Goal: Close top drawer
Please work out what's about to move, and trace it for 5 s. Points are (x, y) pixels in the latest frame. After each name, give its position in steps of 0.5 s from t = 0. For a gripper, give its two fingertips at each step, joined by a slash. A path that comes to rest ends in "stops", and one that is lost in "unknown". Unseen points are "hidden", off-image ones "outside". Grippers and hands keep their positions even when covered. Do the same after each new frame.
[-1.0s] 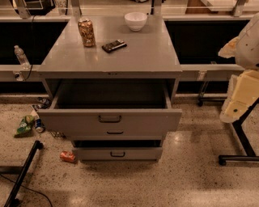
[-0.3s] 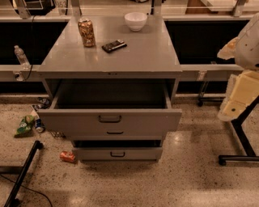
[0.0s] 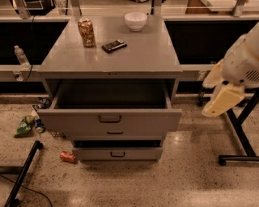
gray drawer with black handle: (110, 106) (110, 106) (110, 106) (110, 106) (110, 106) (110, 106) (110, 105) (110, 104) (110, 101) (111, 99) (111, 97)
robot gripper with yellow fingers: (204, 85)/(205, 114) (183, 110)/(183, 117) (159, 127)/(159, 129) (149, 126)/(149, 128) (148, 126)/(148, 129) (147, 128)/(147, 131) (147, 125)/(147, 128) (148, 120)/(148, 124) (150, 115)/(150, 118) (151, 111)/(151, 115) (153, 109)/(153, 112)

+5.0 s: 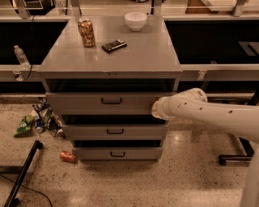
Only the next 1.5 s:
robot gripper with yellow fingers: (153, 109)/(153, 112) (155, 106)/(155, 110) (158, 103)/(157, 107) (159, 101)/(159, 105)

